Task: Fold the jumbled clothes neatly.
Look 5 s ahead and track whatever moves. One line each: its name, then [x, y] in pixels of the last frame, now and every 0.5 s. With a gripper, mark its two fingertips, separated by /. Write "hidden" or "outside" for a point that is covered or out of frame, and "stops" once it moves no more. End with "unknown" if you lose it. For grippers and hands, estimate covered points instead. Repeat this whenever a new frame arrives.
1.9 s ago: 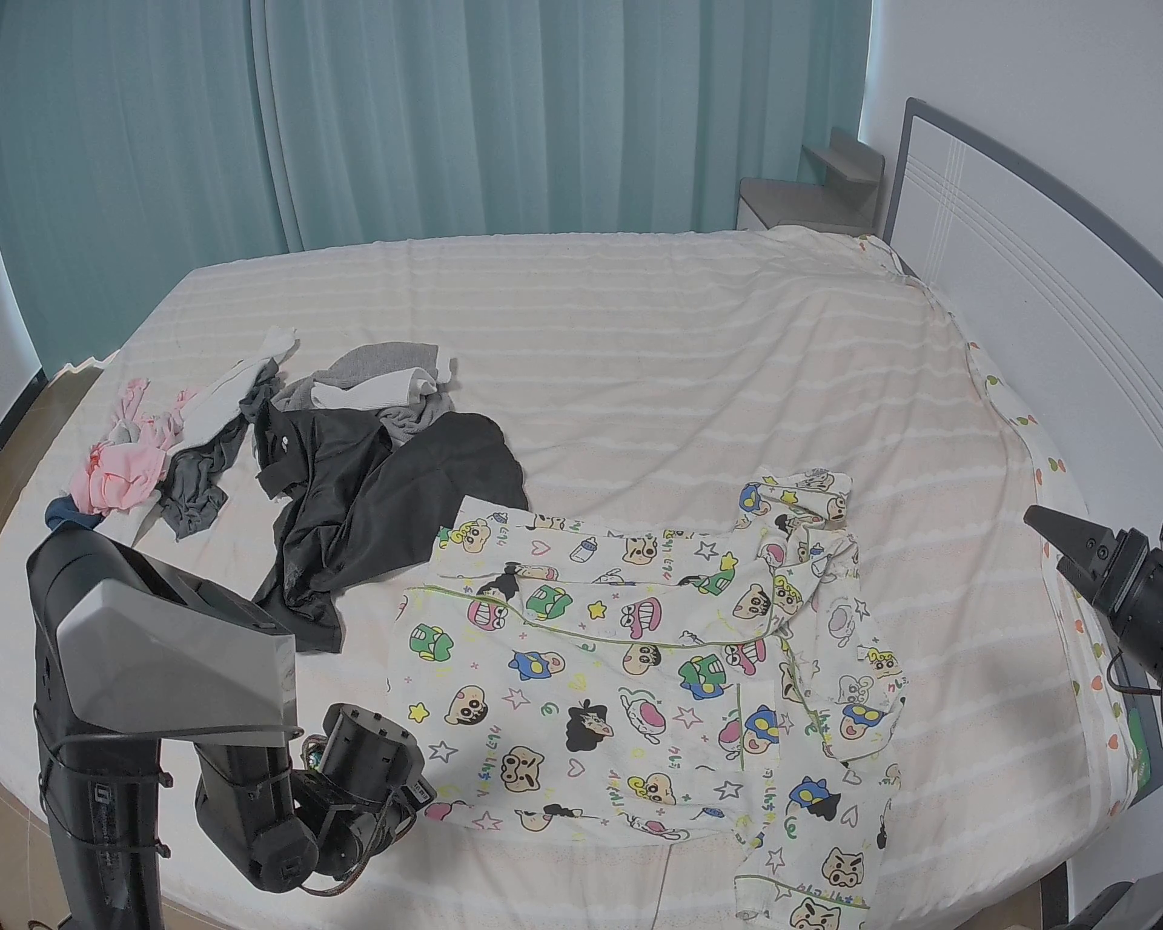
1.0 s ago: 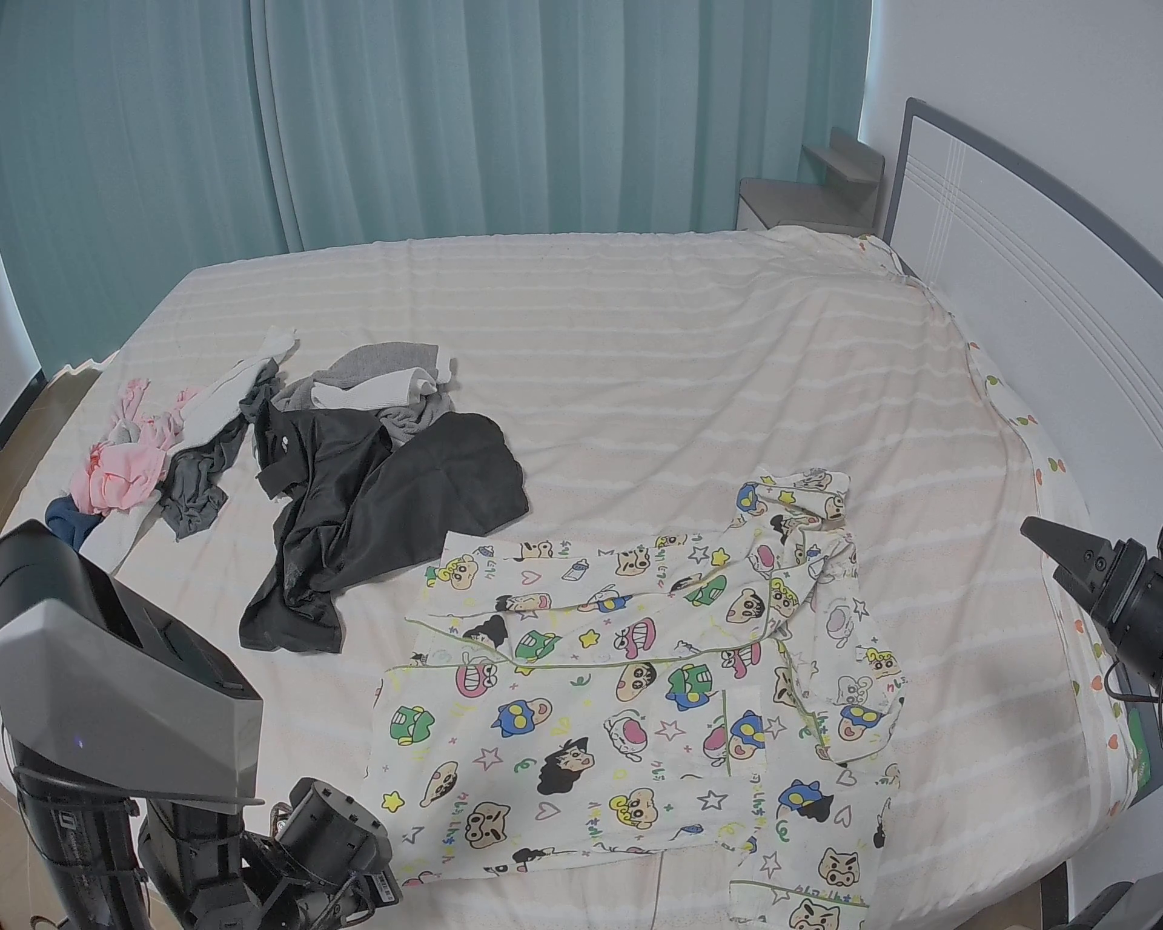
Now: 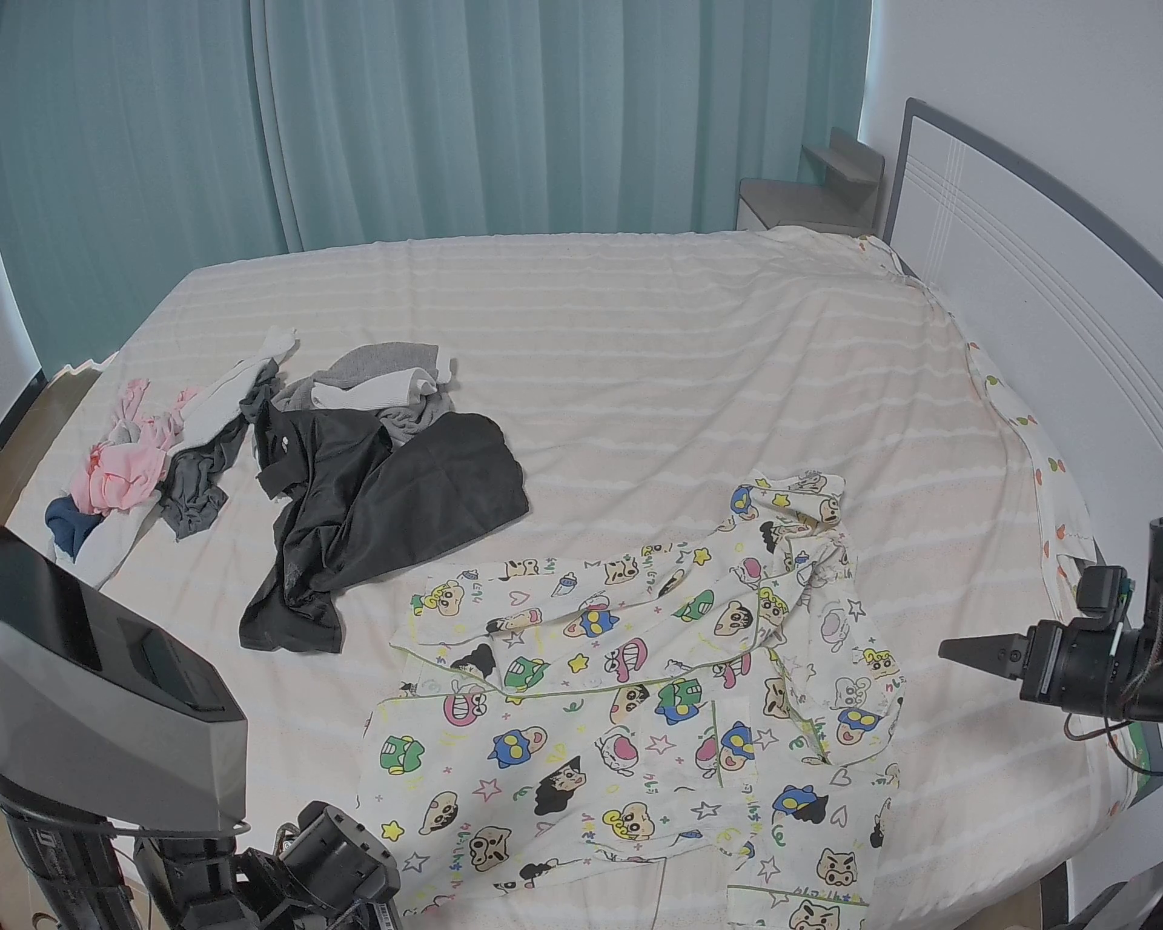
white cartoon-print pajama shirt: [645, 710] [645, 710] [645, 710] [645, 710] [648, 709] [660, 705] [672, 705] [683, 708] stops
robot's left gripper: [351, 908]/[386, 905] [345, 857]/[424, 828] [330, 798]/[389, 744] [329, 795]/[386, 740] [329, 795]/[384, 739] [325, 793]/[379, 735] [321, 786]/[374, 727] [314, 748]/[359, 684] [339, 677]/[397, 619] [391, 609]/[451, 552] [440, 606]/[500, 554]
robot's right gripper: [945, 635]/[996, 651] [880, 596]/[937, 605] [835, 589]/[890, 588] [828, 603]/[857, 602] [885, 583]/[888, 583] [924, 574]/[926, 574] [947, 589]/[950, 590] [973, 618]/[975, 618] [965, 630]/[1008, 633] [993, 555]/[1040, 577] [1086, 495]/[1122, 534]

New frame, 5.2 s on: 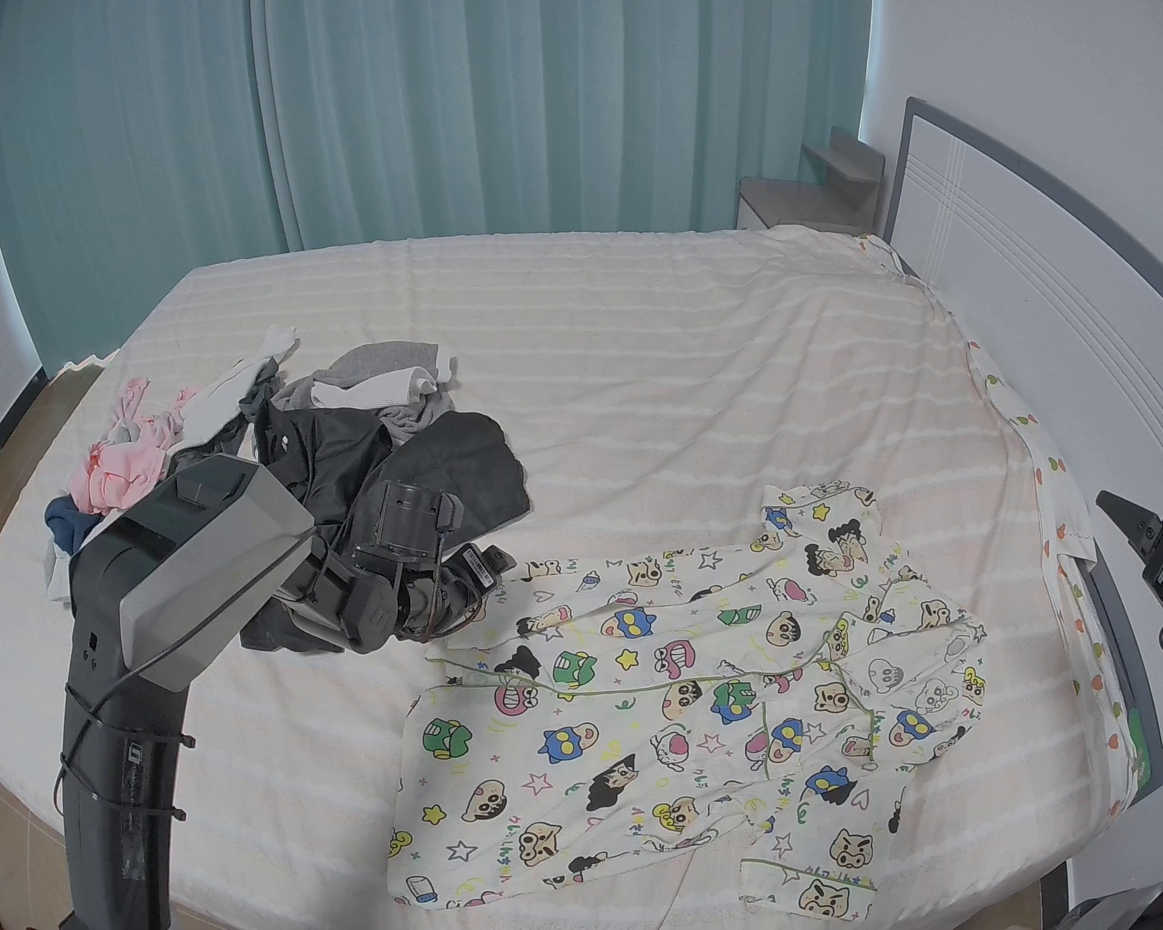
white cartoon-print pajama shirt: [687, 712] [687, 712] [687, 712] [687, 712] [687, 711] [685, 709] [675, 694] stops
robot's left gripper: [447, 609]/[506, 559] [427, 571]/[487, 519] [432, 582]/[497, 543] [434, 578]/[500, 543] [458, 583]/[499, 566] [458, 554]/[461, 553] [447, 495]/[450, 493] [446, 505]/[454, 503] [392, 515]/[462, 490] [384, 619]/[458, 603] [386, 604]/[459, 587]
robot's right gripper: [1104, 487]/[1134, 528] [1104, 495]/[1135, 535] [1102, 499]/[1132, 538] [1102, 502]/[1131, 540] [1102, 502]/[1131, 539] [1099, 507]/[1128, 544] [1098, 511]/[1128, 546] stops

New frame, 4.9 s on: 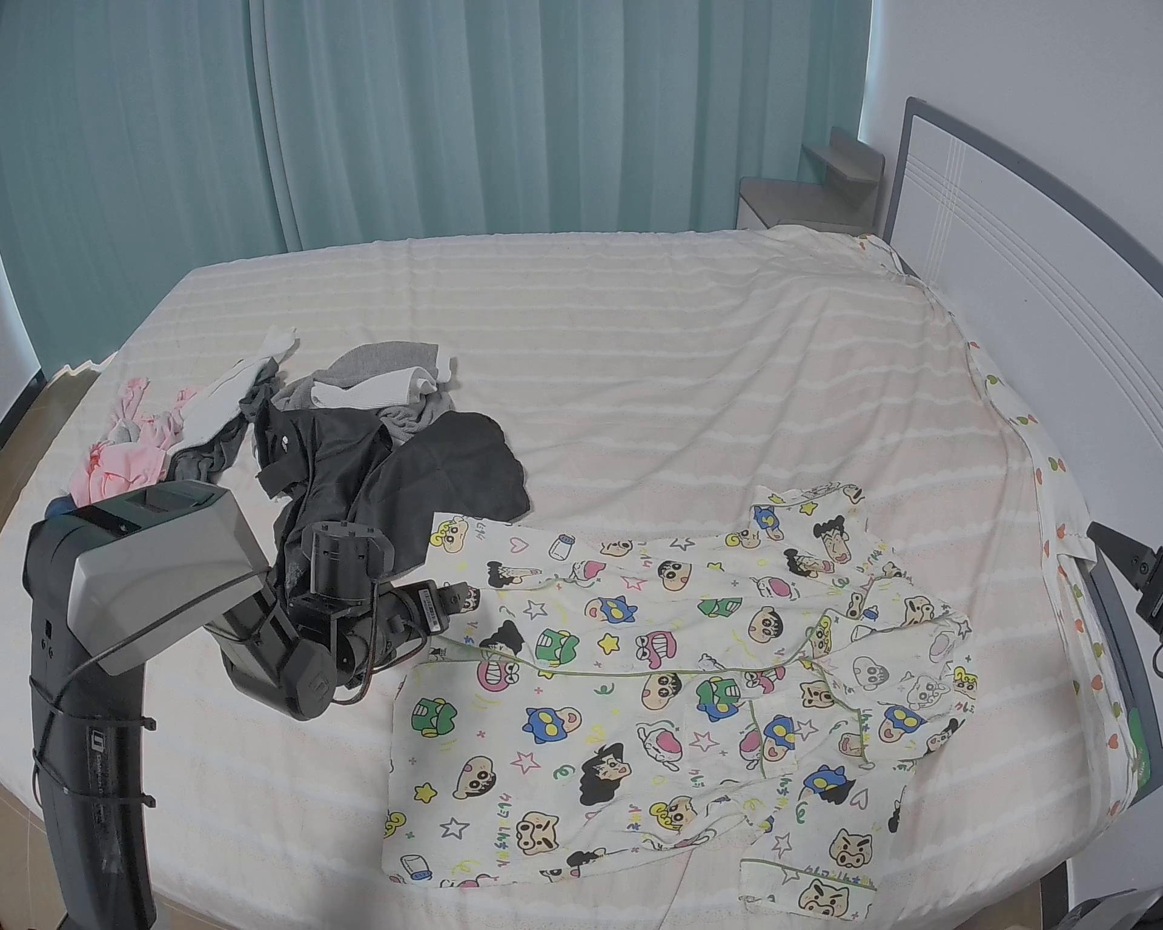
robot's left gripper: [384, 600]/[457, 583] [394, 604]/[466, 588] [412, 618]/[486, 611] [402, 621]/[476, 621] [420, 624]/[459, 624] [434, 623]/[437, 623] [430, 632]/[434, 632] [422, 676]/[426, 676] [420, 696]/[424, 696] [385, 685]/[451, 691] [360, 564]/[437, 554]

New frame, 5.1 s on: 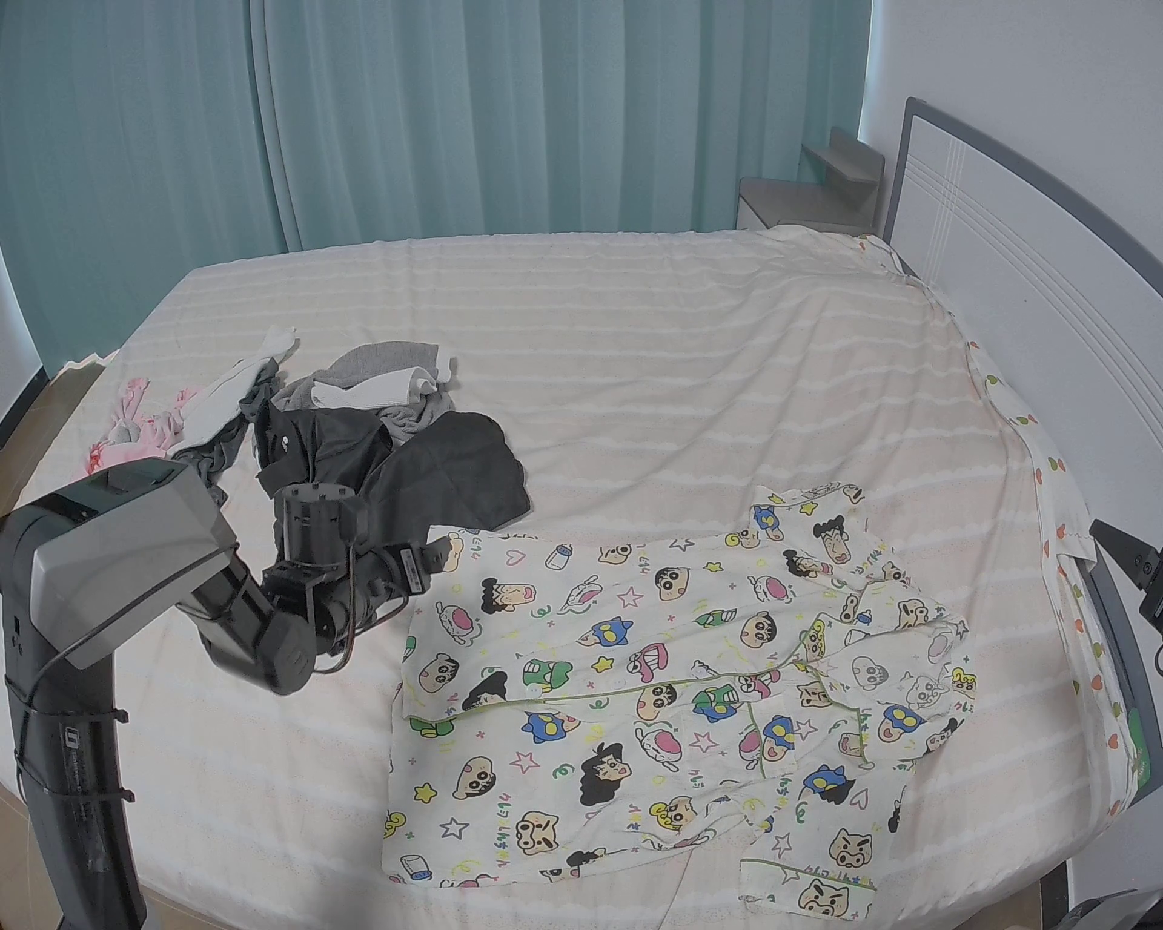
robot's left gripper: [364, 551]/[439, 537] [394, 556]/[464, 543] [406, 558]/[465, 547] [420, 510]/[423, 509] [413, 523]/[416, 522] [383, 548]/[453, 536] [395, 565]/[465, 556] [436, 560]/[441, 559] [423, 515]/[426, 514] [409, 472]/[413, 471] [394, 495]/[423, 490]

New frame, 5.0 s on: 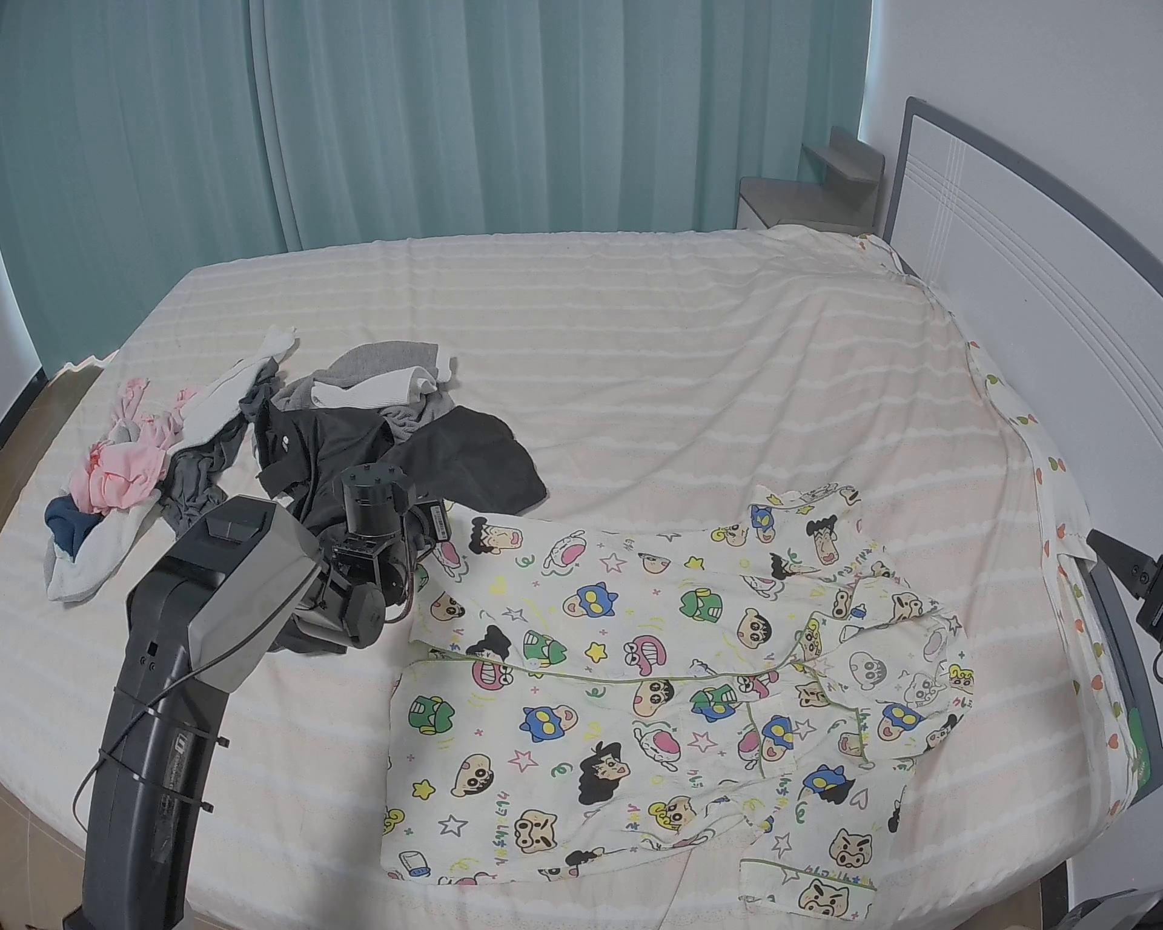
white cartoon-print pajama shirt: [669, 688] [669, 688] [667, 668] [663, 620] [660, 593] stops
robot's left gripper: [394, 495]/[423, 490] [343, 555]/[418, 542] [355, 701]/[437, 671] [367, 773]/[445, 735] [392, 765]/[454, 718] [398, 789]/[457, 742] stops
robot's right gripper: [1095, 525]/[1126, 554] [1091, 532]/[1122, 560] [1048, 595]/[1081, 610] [961, 692]/[1001, 696] [902, 699]/[948, 706] [846, 714]/[896, 717] [837, 716]/[887, 721] [841, 719]/[892, 727] [818, 740]/[871, 744] [804, 741]/[857, 746] [840, 755]/[842, 755]

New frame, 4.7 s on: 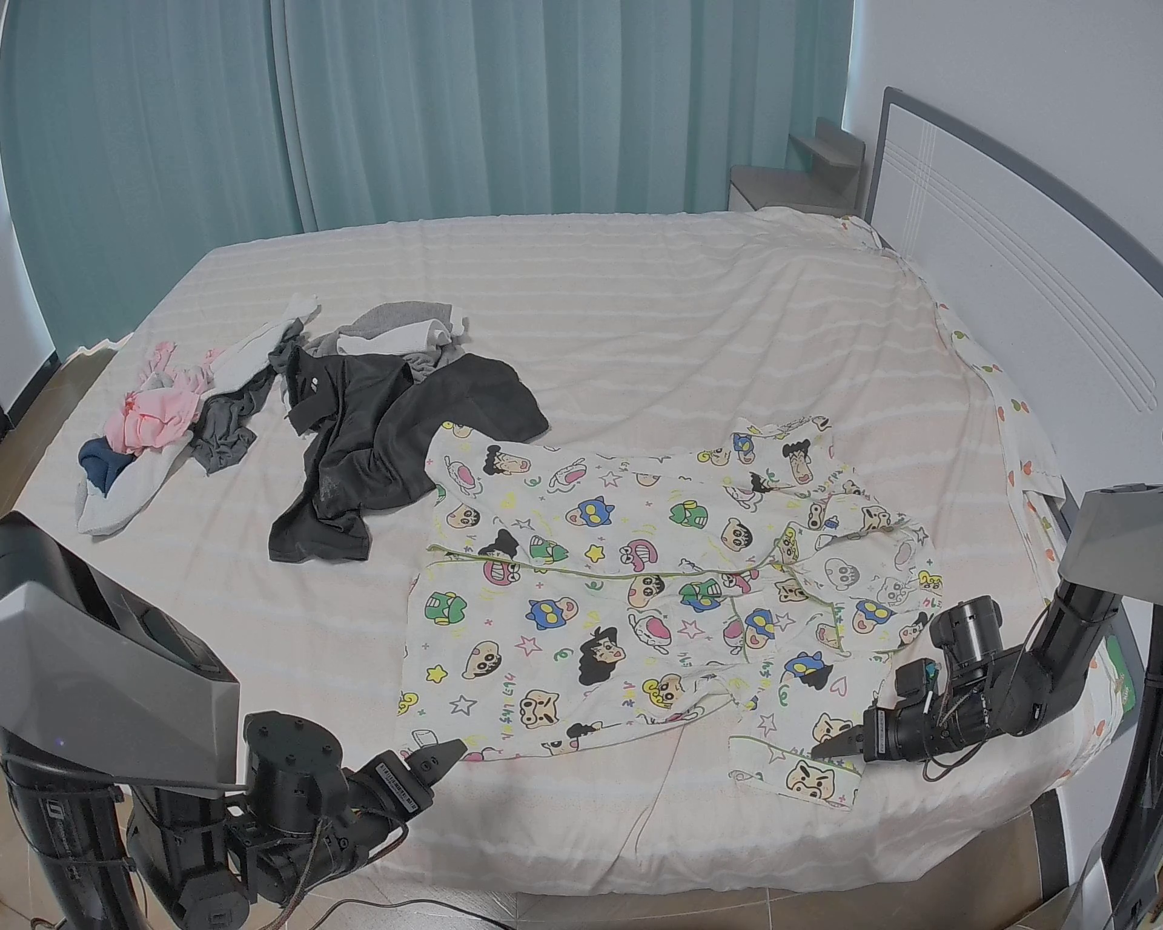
white cartoon-print pajama shirt: [660, 590] [664, 594] [670, 600] [677, 609] [682, 613] [683, 614] [683, 614] [683, 614] [682, 623] [680, 645] [678, 648]
robot's left gripper: [396, 791]/[456, 744] [394, 790]/[454, 743] [393, 790]/[454, 743] [393, 791]/[454, 743] [401, 796]/[462, 750] [419, 778]/[478, 732] [422, 752]/[480, 707] [444, 731]/[457, 722] [435, 744]/[438, 742] [409, 772]/[412, 770] [402, 768]/[405, 767]
robot's right gripper: [812, 744]/[850, 746] [850, 756]/[853, 756] [891, 786]/[893, 785] [903, 806]/[905, 805] [917, 810]/[919, 809] [921, 805]/[923, 805] [923, 801]/[925, 800] [922, 801]/[924, 800] [922, 816]/[924, 815] [923, 855]/[925, 854] [921, 838]/[923, 836]

